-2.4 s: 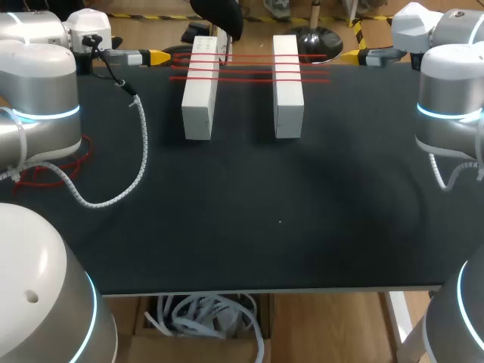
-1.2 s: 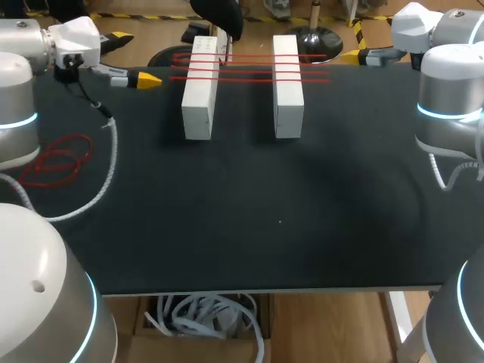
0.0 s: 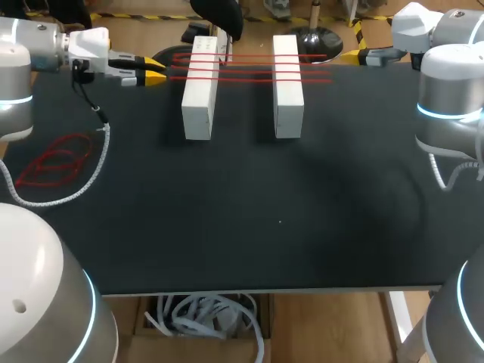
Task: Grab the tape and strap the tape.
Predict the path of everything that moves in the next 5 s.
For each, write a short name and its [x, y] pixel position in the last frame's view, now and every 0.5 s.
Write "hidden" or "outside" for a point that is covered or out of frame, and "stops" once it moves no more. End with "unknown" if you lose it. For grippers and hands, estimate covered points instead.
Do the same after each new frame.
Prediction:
robot's left gripper: [160, 72] [166, 71] [169, 71] [170, 75] [171, 76] [170, 77] [168, 77] [168, 78] [171, 75] [169, 75] [165, 70]

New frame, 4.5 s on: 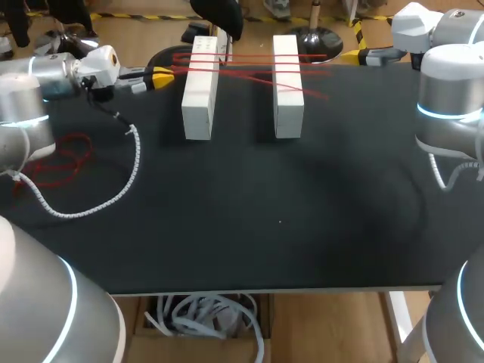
red zip tie: [250, 78] [248, 75] [247, 73] [249, 71] [251, 64] [254, 56] [253, 54] [252, 53] [249, 60] [251, 52] [251, 52]
robot's left gripper: [169, 75] [165, 70] [163, 67] [164, 66] [172, 64] [164, 61] [158, 62] [152, 64] stops

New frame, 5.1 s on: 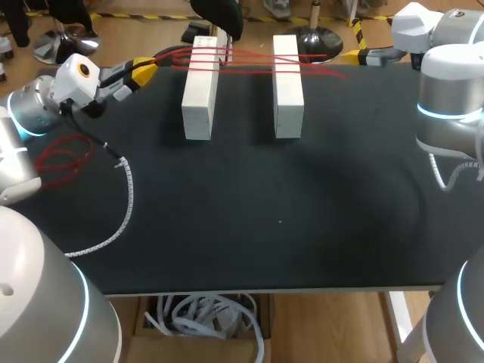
robot's right gripper: [367, 39] [367, 39] [376, 39] [394, 55] [386, 88] [363, 102] [339, 104] [322, 95] [319, 75] [322, 59] [317, 55]

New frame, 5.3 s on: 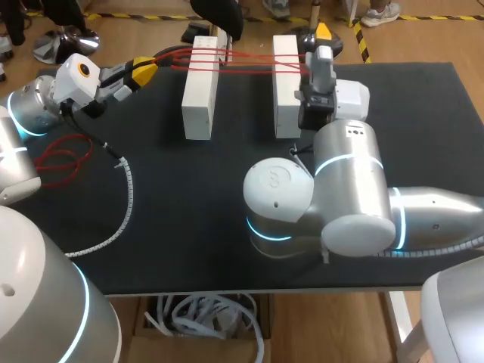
red zip tie: [250, 54] [250, 54] [250, 52] [251, 51] [251, 50] [252, 51] [253, 51] [254, 51] [254, 50] [253, 50] [256, 43]
robot's left gripper: [151, 64] [151, 64] [151, 64] [151, 64] [151, 64] [151, 64] [151, 64] [151, 65] [148, 60] [146, 57] [153, 48]

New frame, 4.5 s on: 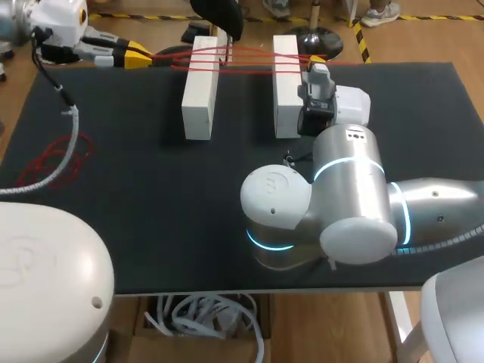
red zip tie: [253, 50] [256, 43] [253, 65] [255, 78] [259, 81] [261, 82] [262, 83] [263, 82] [264, 80] [266, 78] [268, 72]
robot's left gripper: [146, 57] [153, 48] [154, 40] [165, 41] [178, 41] stops
robot's right gripper: [314, 64] [314, 64] [314, 64] [314, 64] [314, 64] [314, 64] [314, 65] [316, 59] [319, 52] [321, 51] [321, 43]

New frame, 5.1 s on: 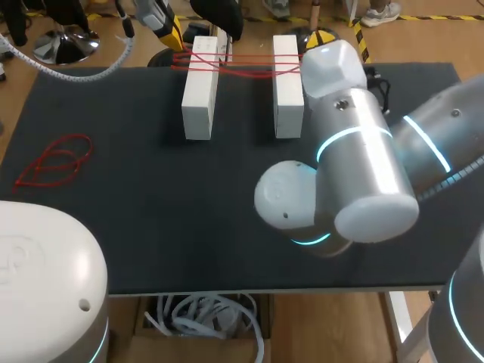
red zip tie: [268, 71] [268, 67] [266, 61] [265, 58] [265, 57] [265, 57] [265, 57] [263, 53] [254, 49] [243, 45] [232, 45]
robot's right gripper: [320, 39] [310, 27] [309, 25] [305, 23] [301, 24] [302, 25] [301, 25] [293, 20] [266, 21] [254, 22] [236, 24]

